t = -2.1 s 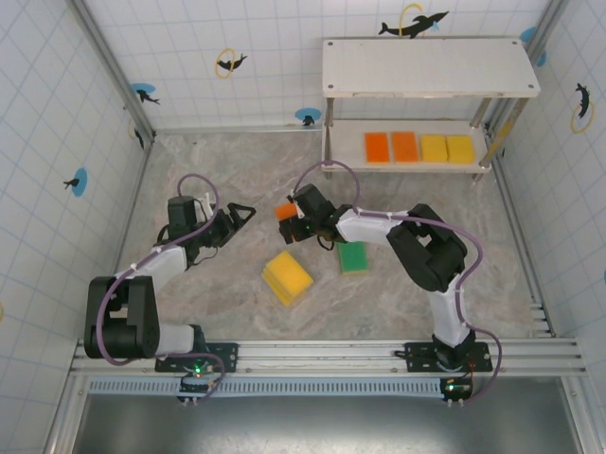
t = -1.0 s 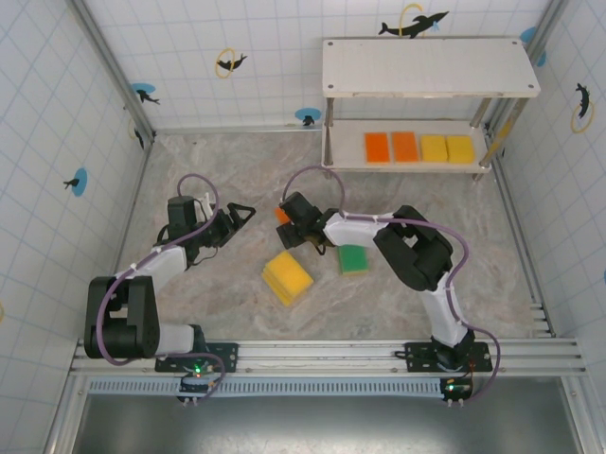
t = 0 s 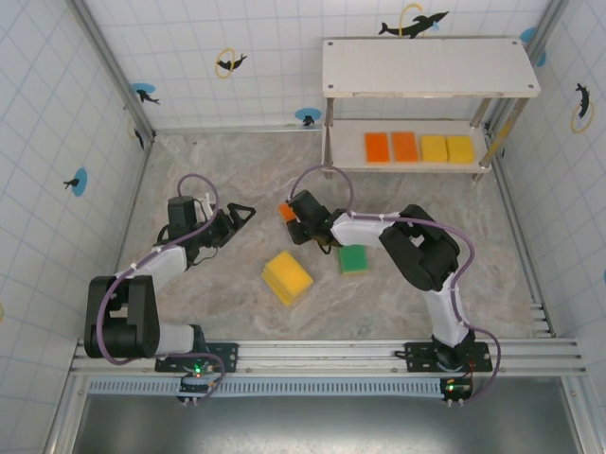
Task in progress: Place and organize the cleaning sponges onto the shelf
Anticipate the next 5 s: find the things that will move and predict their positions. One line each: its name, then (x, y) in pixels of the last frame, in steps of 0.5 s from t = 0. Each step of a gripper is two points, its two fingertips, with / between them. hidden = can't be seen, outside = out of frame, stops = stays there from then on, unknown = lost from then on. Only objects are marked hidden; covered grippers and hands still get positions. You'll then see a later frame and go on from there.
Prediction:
orange sponge: (295, 219) (310, 212) (322, 202) (338, 186) (358, 166) (354, 154) (350, 142) (349, 143) stops
robot's right gripper: (292, 228)/(307, 221) (305, 223)/(321, 217) (315, 212)/(331, 207) (331, 204)/(348, 201) (348, 179)/(366, 178) (341, 155)/(358, 155) (339, 148)/(357, 148) (341, 147)/(360, 147) (342, 155)/(360, 154) stops

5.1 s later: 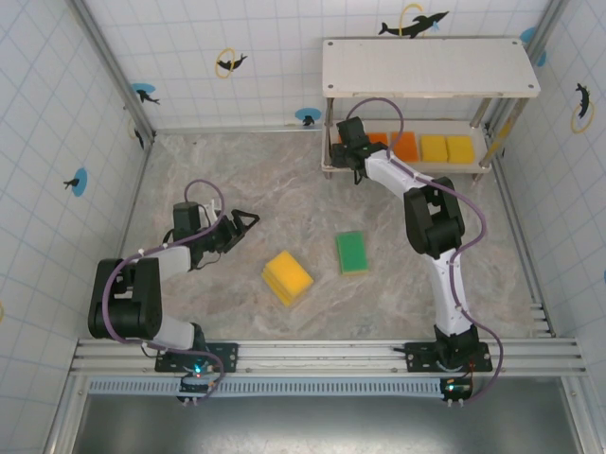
stack of yellow sponges: (287, 278) (287, 278) (287, 278) (287, 278) (287, 278) (287, 278) (287, 278) (287, 278) (290, 277) (294, 272) (297, 270)
robot's left gripper: (244, 233)/(257, 218) (244, 233)/(257, 218) (243, 231)/(256, 216) (240, 231)/(255, 216) (244, 259)/(261, 244) (246, 283)/(261, 264) (264, 288)/(281, 270) (271, 290)/(288, 273) (275, 292)/(292, 275) (280, 287)/(296, 271) (281, 282)/(298, 266)
robot's right gripper: (339, 154)/(361, 153) (339, 154)/(363, 154) (344, 158)/(373, 156) (339, 202)/(367, 196) (331, 231)/(357, 221) (333, 224)/(360, 214) (334, 225)/(361, 215) (335, 226)/(363, 217) (335, 226)/(363, 216) (336, 225)/(364, 216) (342, 229)/(371, 221)

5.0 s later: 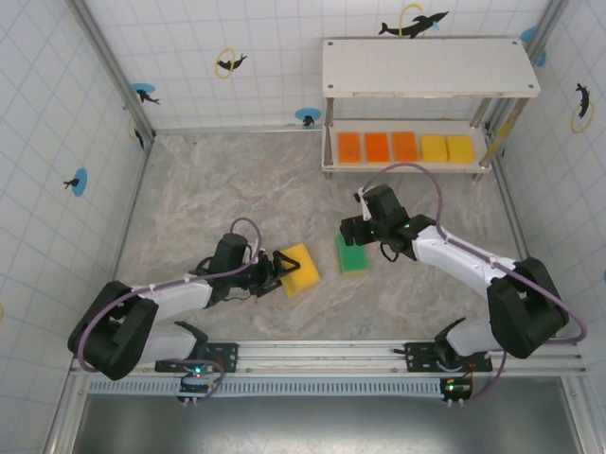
stack of yellow sponges: (297, 270) (304, 267) (309, 264) (310, 263) (308, 260) (307, 255) (314, 250) (321, 248) stops
green and yellow sponge: (352, 252) (352, 252) (352, 252) (348, 252) (342, 251) (341, 248) (350, 241) (358, 233) stops
green and yellow sponge: (352, 255) (352, 255) (352, 255) (348, 255) (342, 254) (341, 251) (350, 244) (358, 236) stops
robot's left gripper: (281, 282)/(298, 266) (288, 277)/(304, 262) (293, 273)/(308, 258) (294, 272)/(309, 257) (296, 270)/(311, 255) (298, 266)/(313, 251) (300, 263)/(316, 248) (304, 256)/(320, 242) (277, 250)/(296, 236) (271, 244)/(290, 230) (271, 241)/(291, 229)
robot's right gripper: (342, 229)/(371, 221) (341, 247)/(370, 242) (337, 257)/(366, 250) (335, 270)/(363, 261) (326, 266)/(353, 257) (326, 259)/(353, 250) (336, 249)/(364, 241) (346, 237)/(373, 229) (345, 229)/(376, 222) (345, 233)/(377, 229) (347, 236)/(379, 232)

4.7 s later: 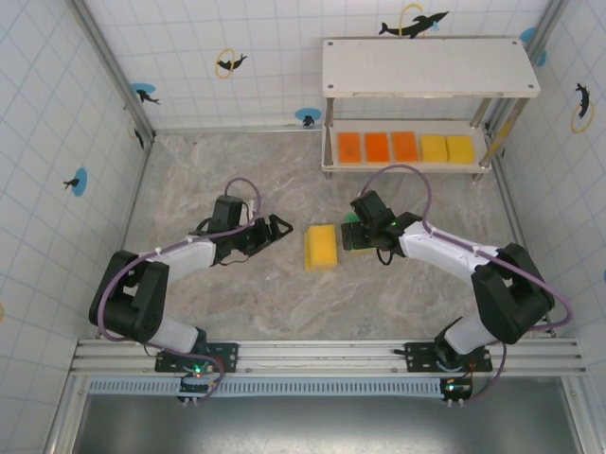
green and yellow sponge: (361, 231) (361, 231) (361, 231) (361, 231) (361, 231) (365, 228) (370, 224) (377, 215) (391, 187) (418, 145) (460, 99)
robot's right gripper: (346, 235)/(379, 231) (346, 237)/(379, 234) (348, 239)/(378, 236) (350, 238)/(376, 235) (350, 241)/(376, 237) (353, 240)/(373, 238) (357, 234)/(376, 232) (368, 230)/(388, 228) (380, 200)/(401, 198) (406, 162)/(428, 159) (444, 128)/(468, 130)

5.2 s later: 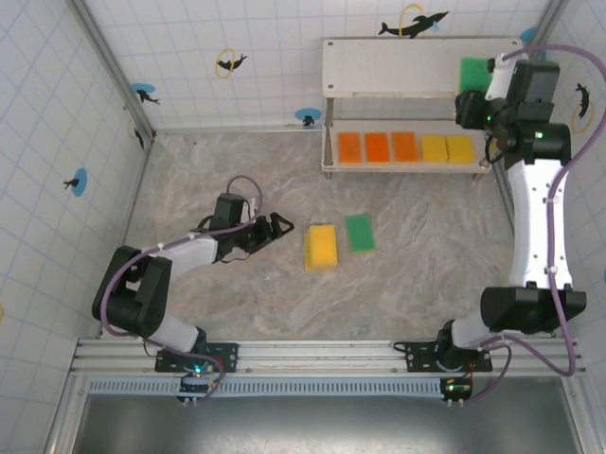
green and yellow sponge: (476, 80) (494, 56) (515, 45) (509, 43) (508, 46) (505, 51) (498, 64) stops
robot's left gripper: (272, 239)/(292, 227) (271, 235)/(291, 223) (268, 233)/(287, 219) (269, 231)/(287, 218) (268, 230)/(286, 216) (267, 229)/(284, 215) (267, 229)/(284, 215) (266, 227)/(283, 214) (260, 227)/(278, 213) (258, 229)/(276, 216) (258, 232)/(276, 218)
robot's right gripper: (458, 100)/(482, 102) (481, 76)/(505, 79) (498, 63)/(521, 66) (495, 59)/(518, 62) (493, 62)/(518, 65) (490, 67)/(515, 69) (485, 69)/(514, 72) (484, 68)/(519, 72) (502, 65)/(543, 73) (424, 116)/(467, 115) (381, 199)/(417, 196)

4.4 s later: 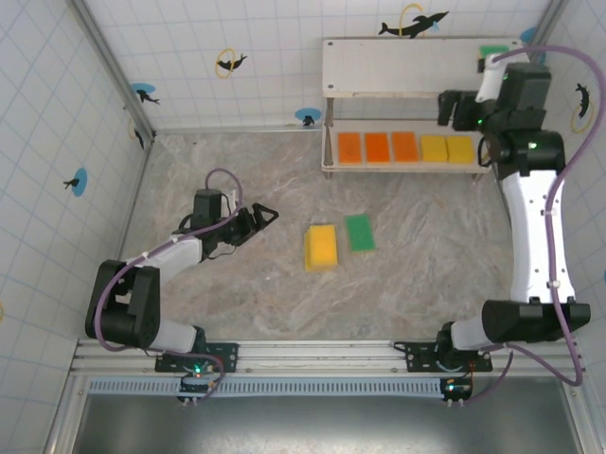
green and yellow sponge: (360, 234) (360, 234) (360, 234) (360, 234) (360, 234) (360, 234) hidden hidden (360, 234) (367, 227) (380, 216)
robot's right gripper: (443, 97)/(486, 98) (388, 187)/(425, 184) (359, 226)/(392, 224) (349, 234)/(381, 232) (344, 240)/(375, 238) (342, 242)/(373, 239) (341, 242)/(373, 238) (342, 242)/(372, 238) (349, 243)/(374, 241) (353, 245)/(370, 244) (372, 238)/(387, 237)

